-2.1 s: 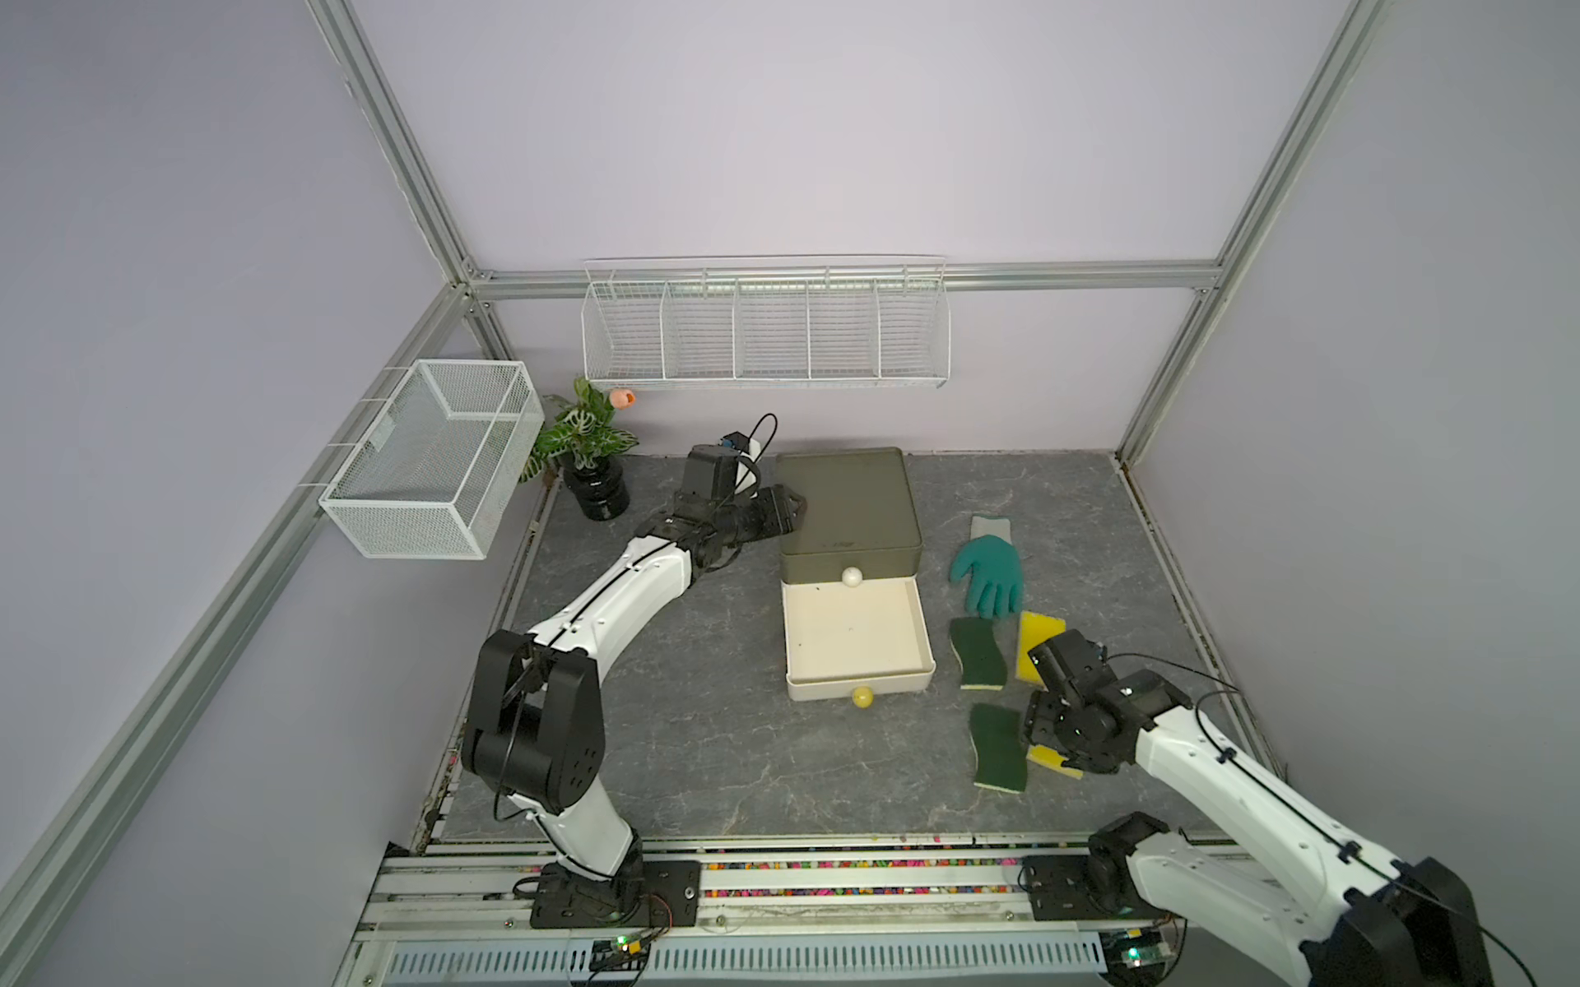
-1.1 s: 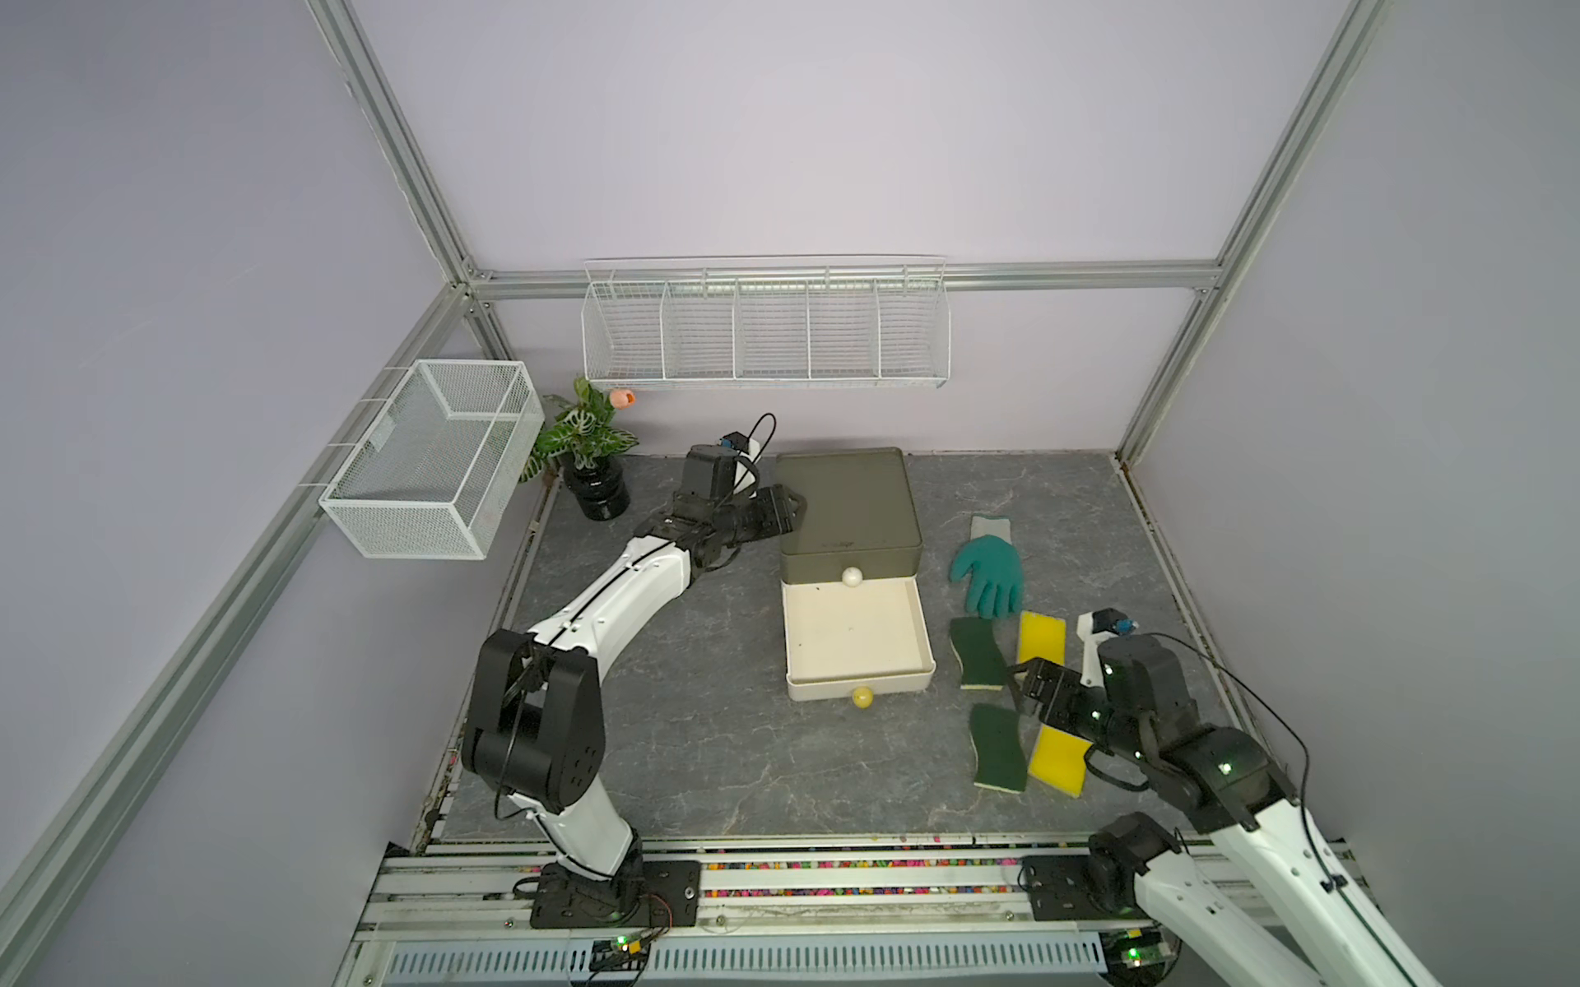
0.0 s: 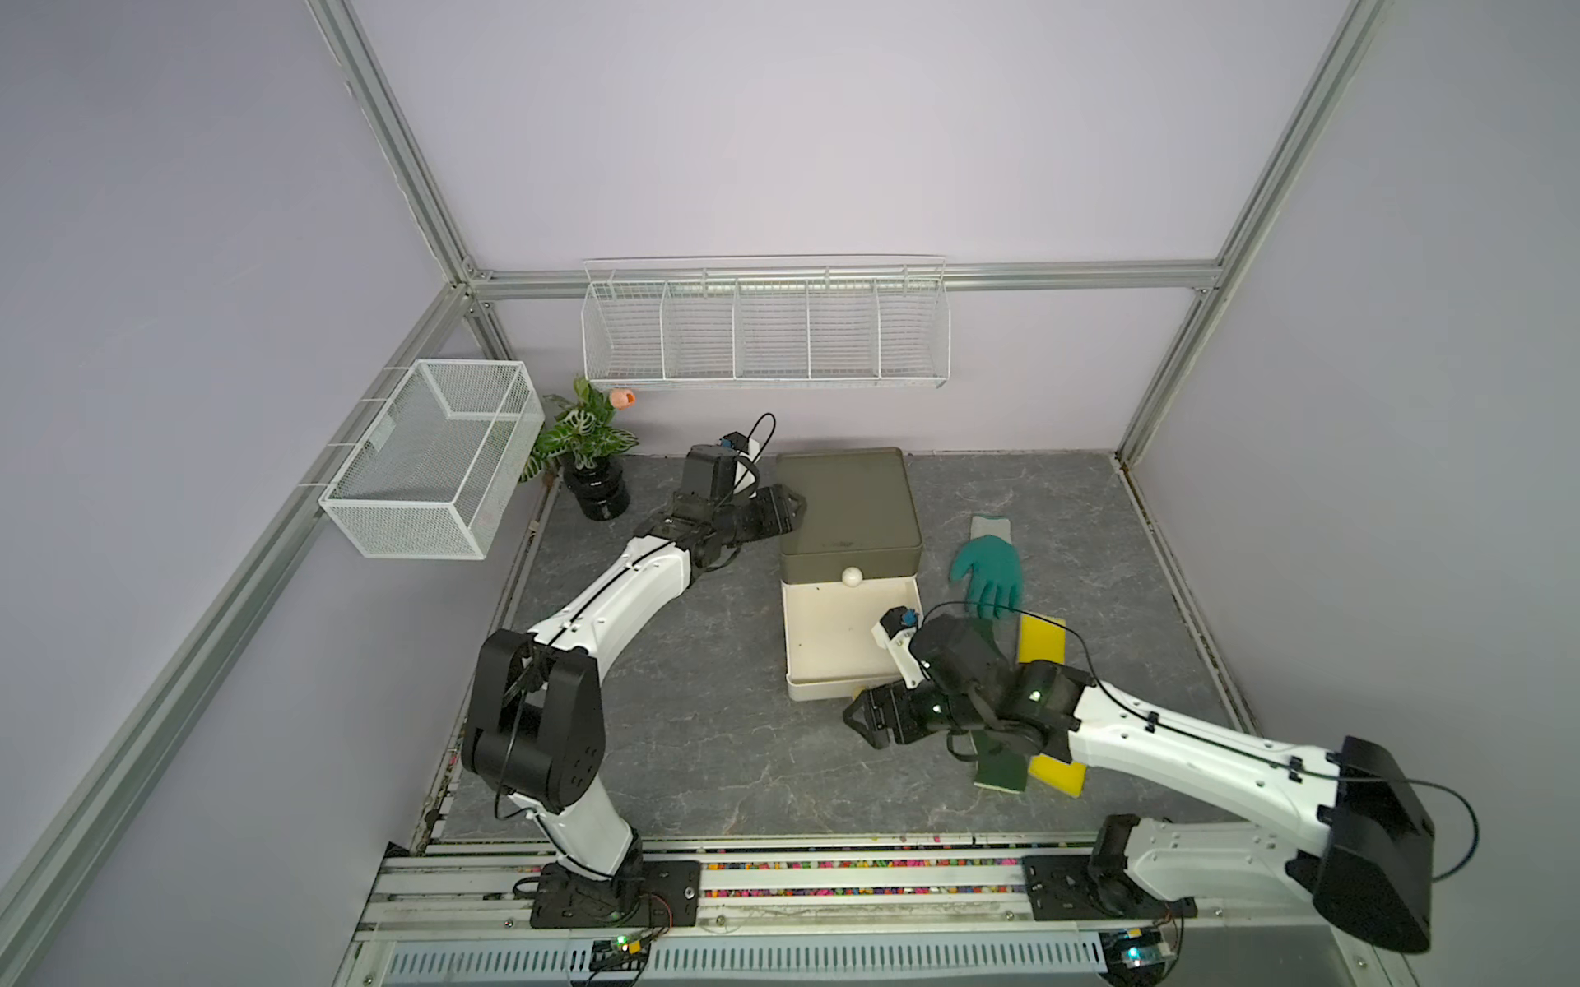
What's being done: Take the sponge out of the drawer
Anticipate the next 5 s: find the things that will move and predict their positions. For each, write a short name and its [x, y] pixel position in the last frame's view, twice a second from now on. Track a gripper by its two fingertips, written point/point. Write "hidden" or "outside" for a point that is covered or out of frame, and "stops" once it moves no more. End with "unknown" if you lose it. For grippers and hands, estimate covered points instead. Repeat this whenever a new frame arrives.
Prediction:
white drawer with yellow knob: [857, 637] [857, 627] [849, 597] [848, 579] stops
robot's right gripper: [845, 717]/[891, 701] [825, 696]/[873, 679] [805, 670]/[854, 652] [804, 646]/[851, 628] [803, 647]/[849, 627] [800, 641]/[845, 619] [804, 650]/[847, 626] [814, 651]/[857, 627] [825, 653]/[869, 629] [830, 643]/[875, 620] [826, 635]/[872, 612]

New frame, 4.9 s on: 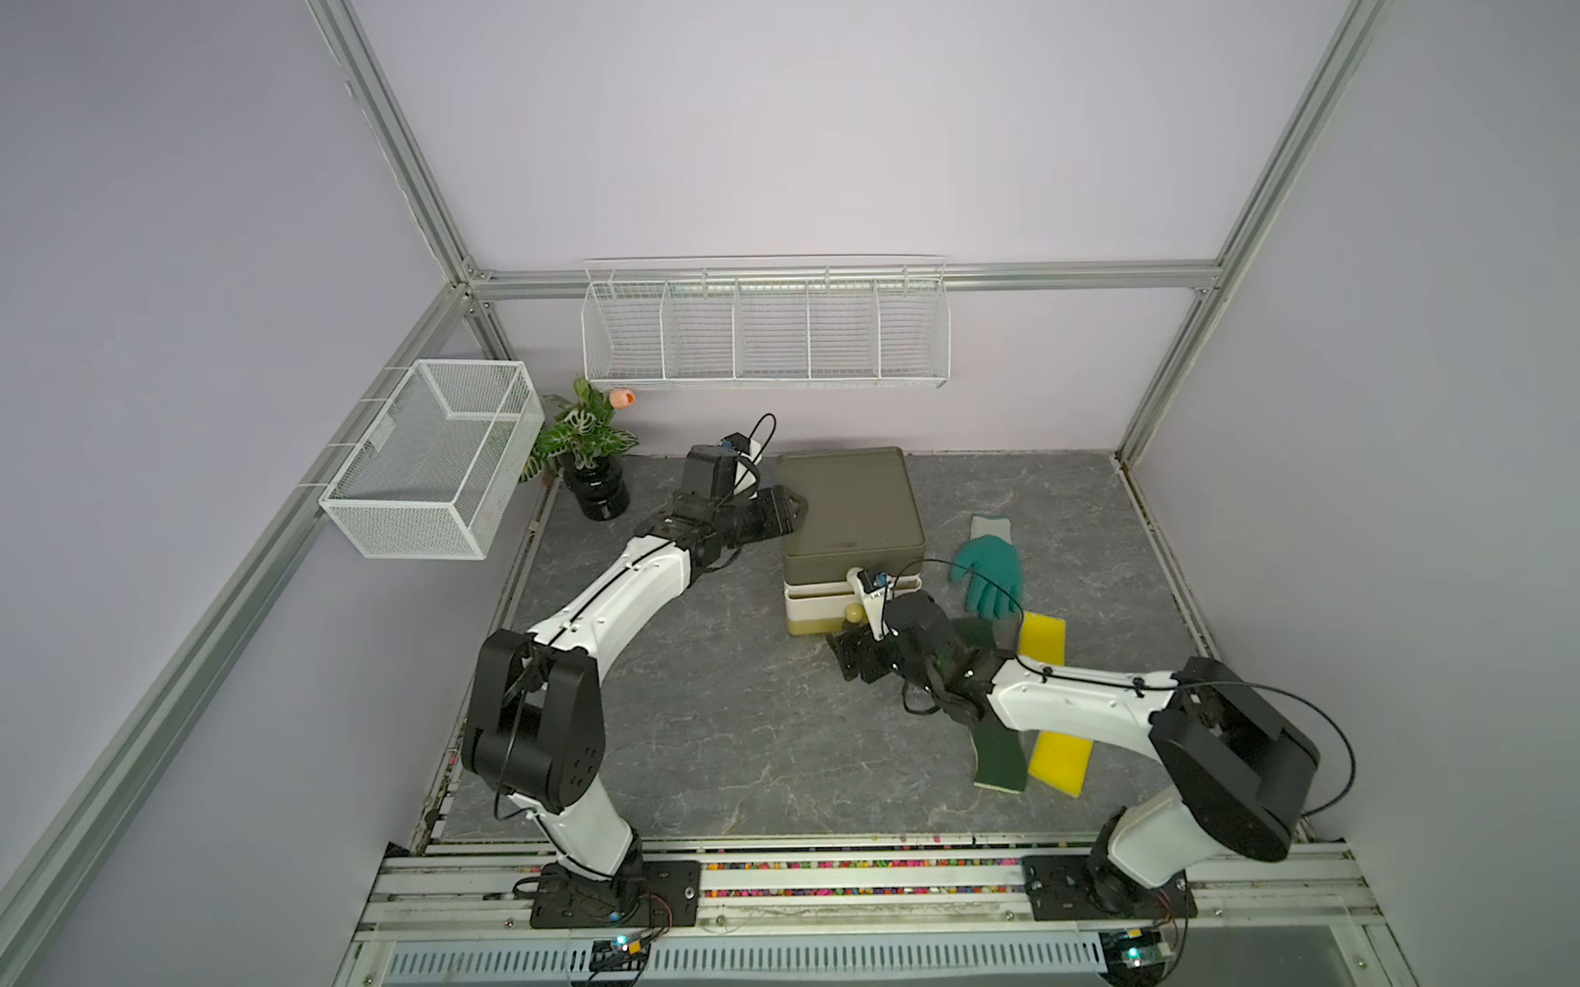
robot's right gripper: [827, 637]/[873, 614] [824, 629]/[869, 605] [827, 633]/[873, 609] [823, 648]/[877, 627] [826, 650]/[872, 636] [820, 641]/[863, 628] [827, 635]/[858, 626] [839, 633]/[855, 628] [840, 649]/[856, 644] [835, 691]/[840, 689] [831, 691]/[871, 679]

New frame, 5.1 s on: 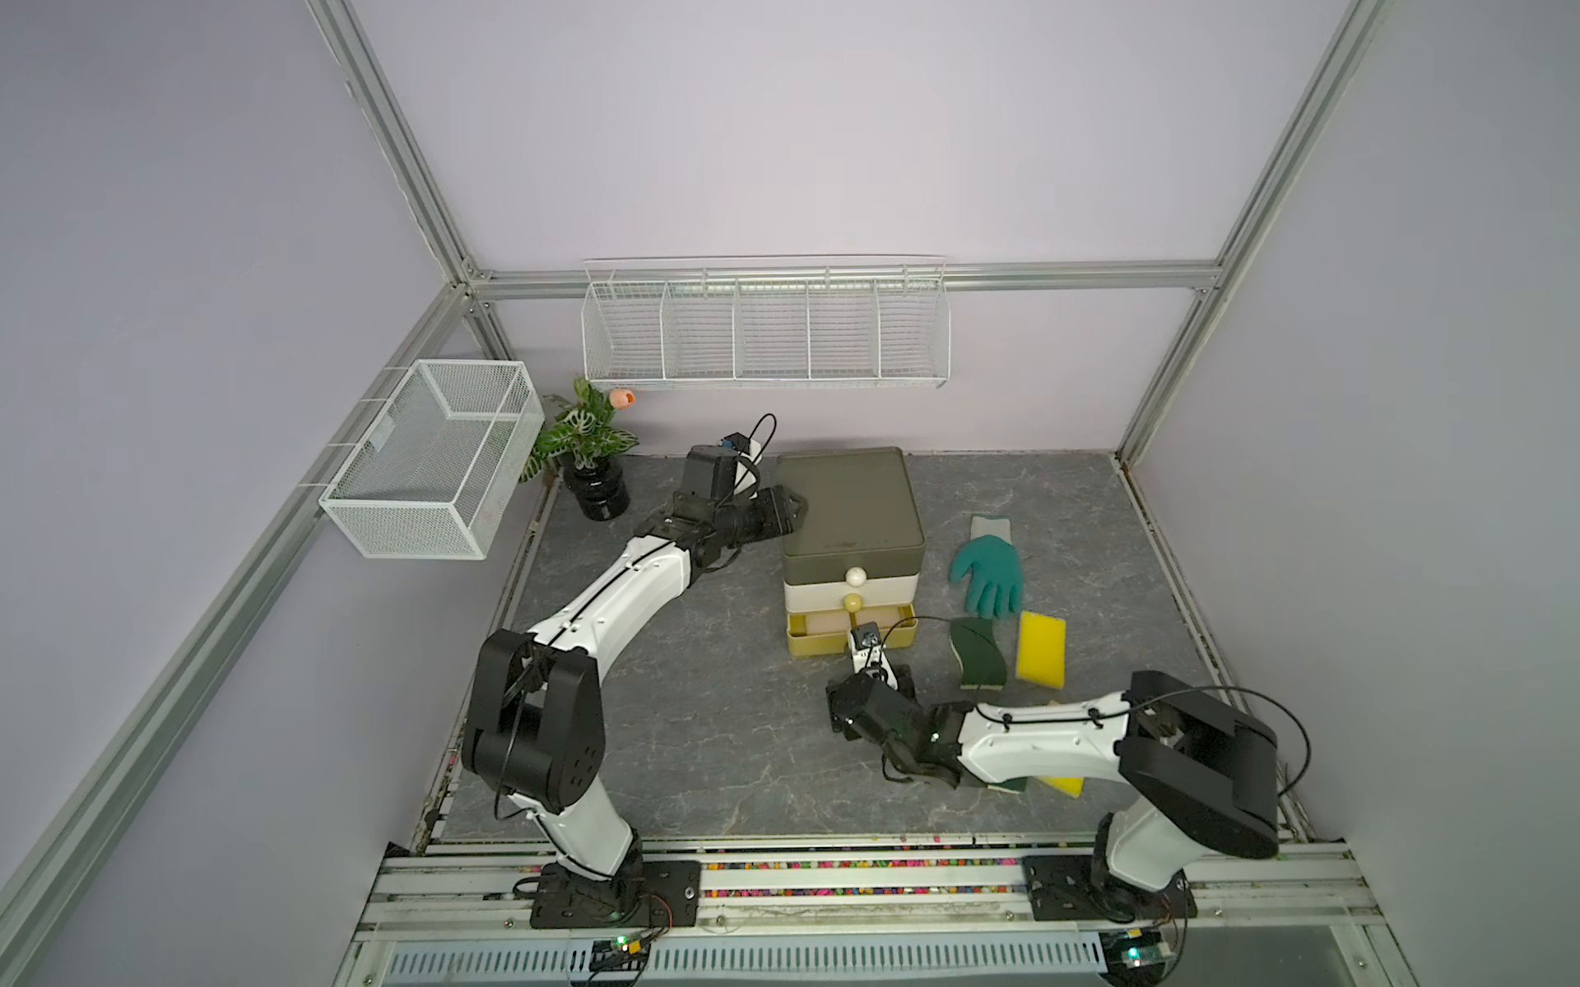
yellow drawer: [852, 607] [852, 607] [852, 607] [852, 607] [852, 607] [852, 607] [852, 607] [852, 610] [852, 613] [852, 616] [852, 646]
pale pink sponge: [827, 609] [827, 609] [827, 609] [827, 609] [827, 609] [827, 609] [827, 609] [826, 612] [826, 615] [825, 619] [825, 647]
pale pink sponge: [876, 605] [876, 605] [876, 605] [876, 605] [876, 605] [876, 605] [876, 605] [876, 608] [876, 612] [876, 616] [876, 645]
robot's right gripper: [829, 685]/[876, 671] [828, 659]/[875, 650] [829, 661]/[872, 655] [831, 656]/[872, 651] [840, 660]/[869, 656] [851, 659]/[859, 658] [839, 663]/[870, 659] [829, 654]/[864, 651] [839, 640]/[856, 638] [838, 657]/[856, 655] [841, 705]/[859, 702]

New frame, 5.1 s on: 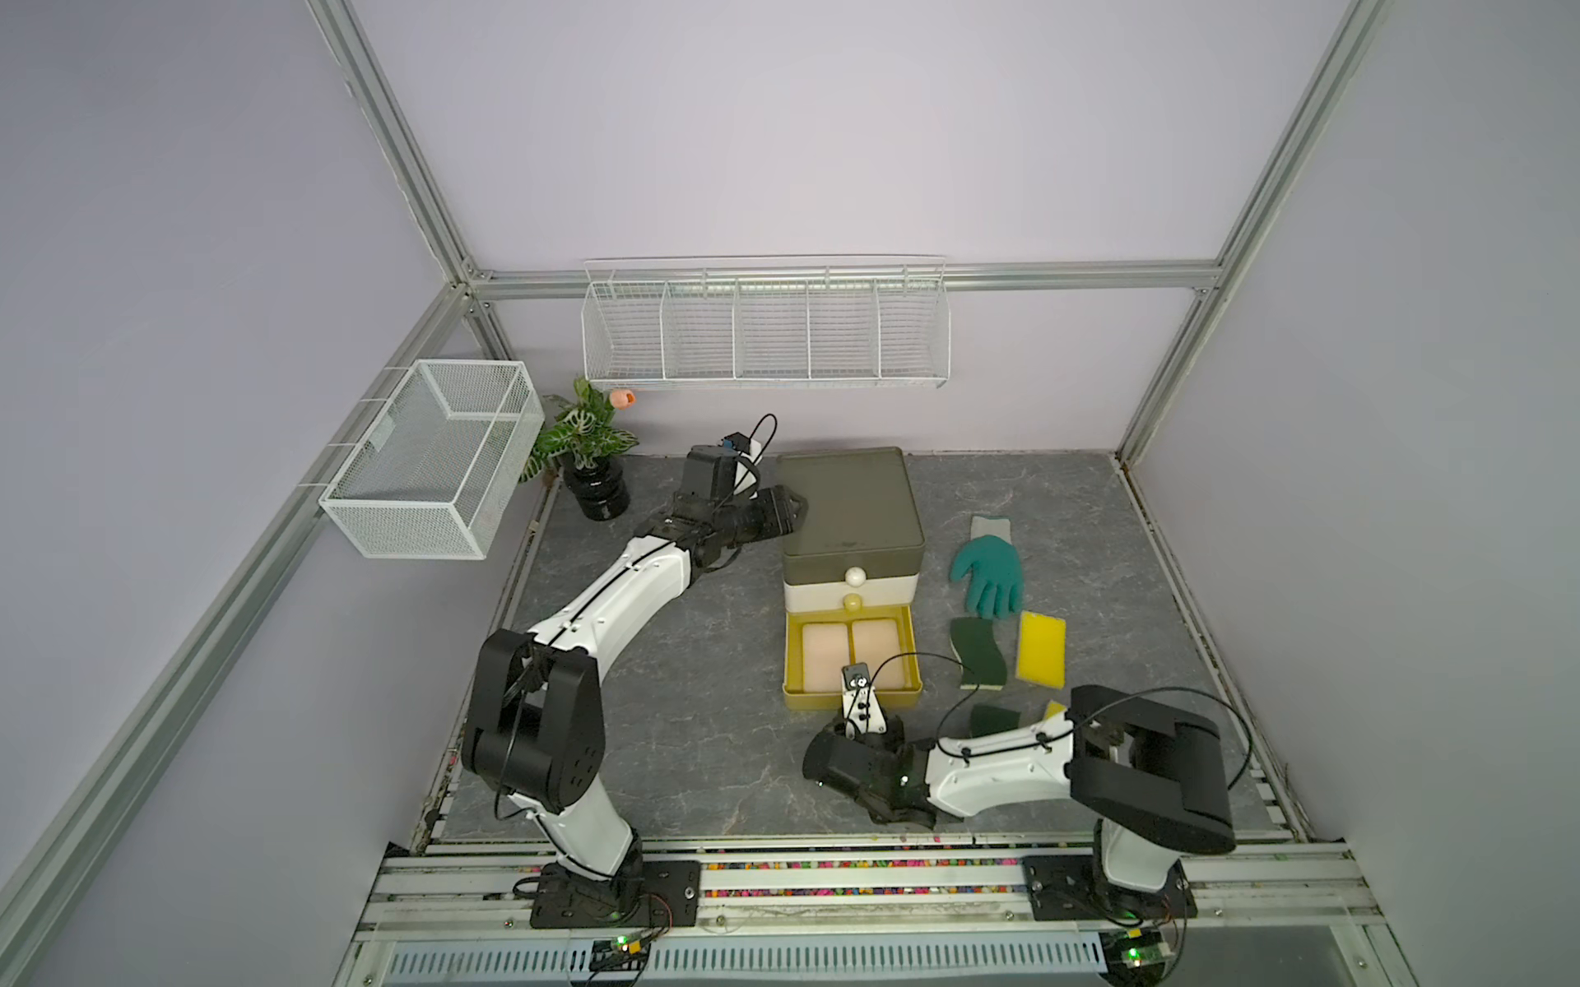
robot's left gripper: [779, 514]/[807, 507] [779, 516]/[807, 508] [772, 534]/[803, 527] [758, 556]/[807, 558] [793, 634]/[854, 653] [803, 661]/[858, 677] [798, 671]/[849, 681] [799, 675]/[850, 681] [806, 677]/[844, 681] [811, 663]/[841, 666] [788, 662]/[821, 665]
robot's right gripper: [839, 715]/[858, 710] [817, 736]/[854, 724] [828, 739]/[885, 718] [895, 674]/[955, 667] [914, 675]/[961, 674] [915, 675]/[958, 677] [932, 680]/[976, 683] [953, 682]/[996, 687] stops

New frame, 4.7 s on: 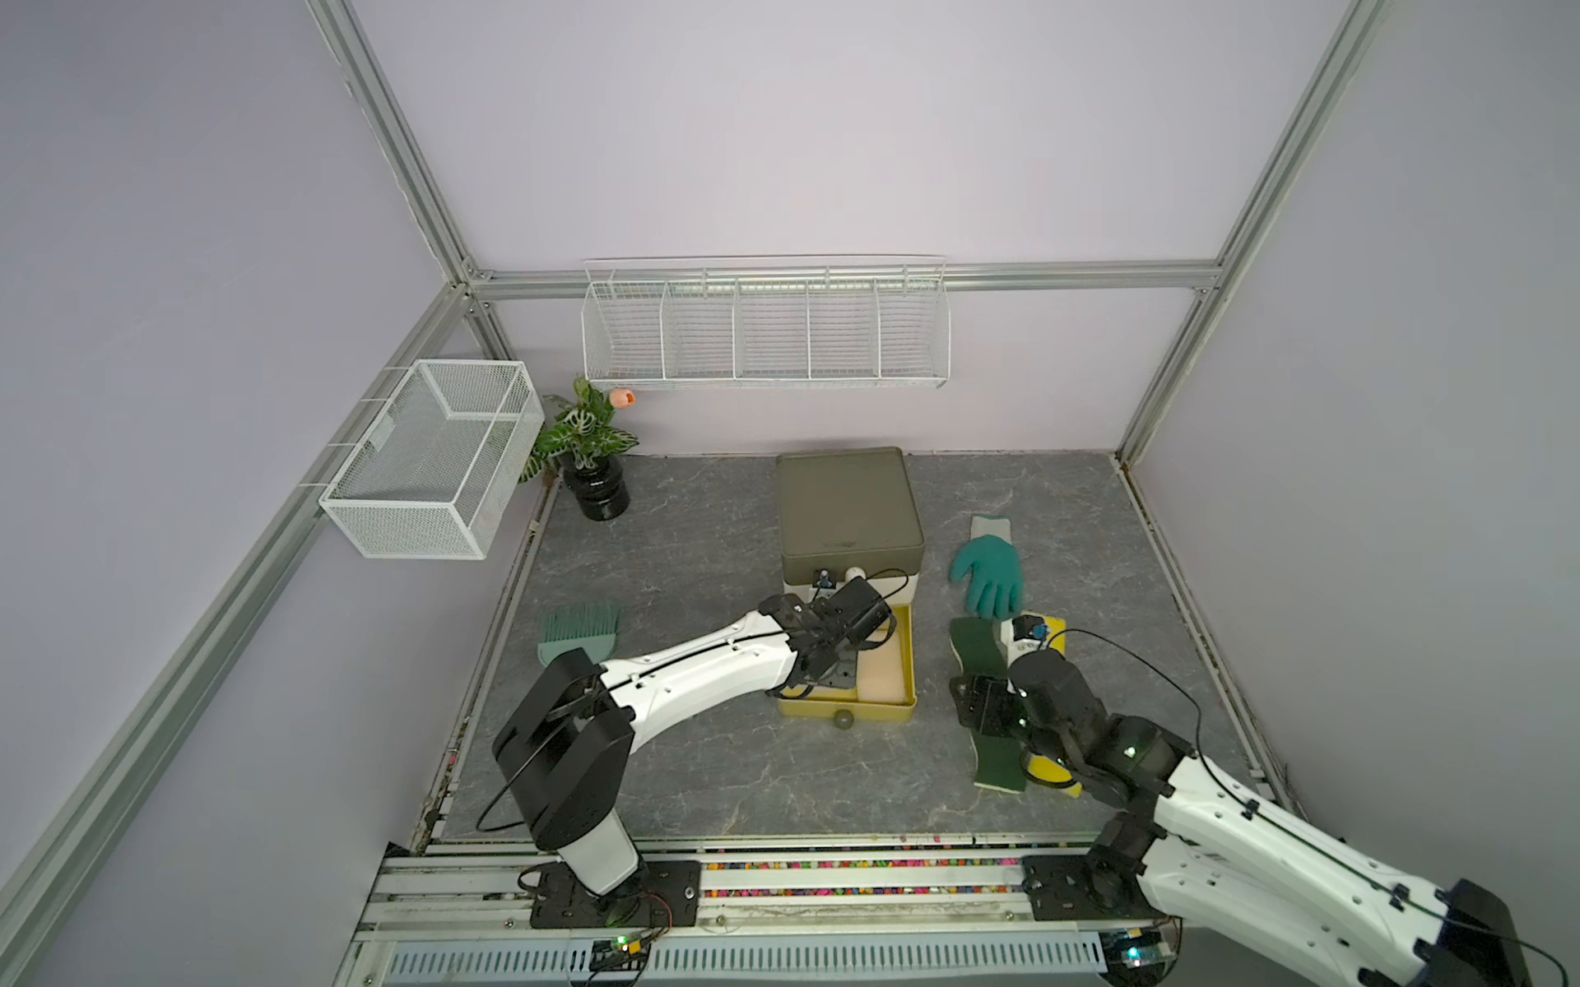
pale pink sponge: hidden hidden [733, 649] [706, 607] [708, 605] [711, 602] [711, 602] hidden [711, 602] stops
robot's left gripper: [806, 661]/[837, 664] [760, 671]/[795, 675] [711, 653]/[743, 652] [691, 611]/[722, 609] [695, 616]/[728, 614] [691, 615]/[738, 613] [679, 587]/[734, 580] [702, 592]/[762, 588] [800, 646]/[862, 655] [839, 658]/[898, 664] [849, 668]/[906, 674]

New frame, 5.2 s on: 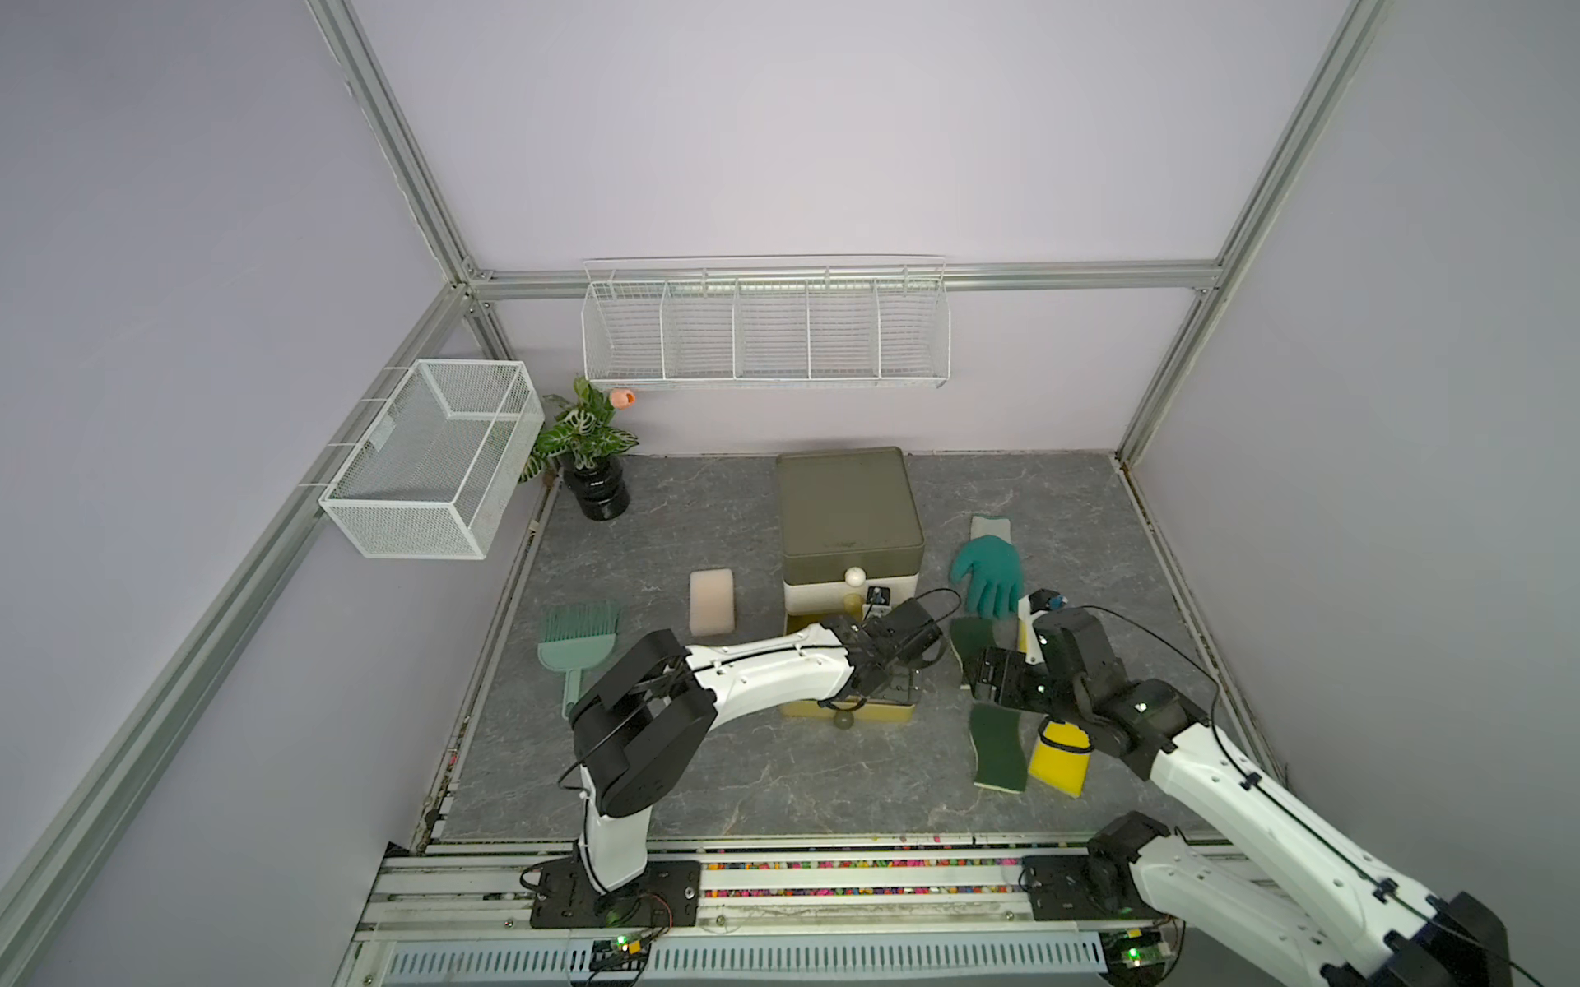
robot's left gripper: [851, 673]/[907, 679] [843, 677]/[898, 684] [828, 678]/[882, 684] [835, 676]/[888, 684] [843, 672]/[885, 678] [837, 668]/[878, 675] [834, 659]/[877, 667] [799, 678]/[844, 685] [738, 711]/[784, 712] [699, 718]/[744, 713] [691, 723]/[737, 721]

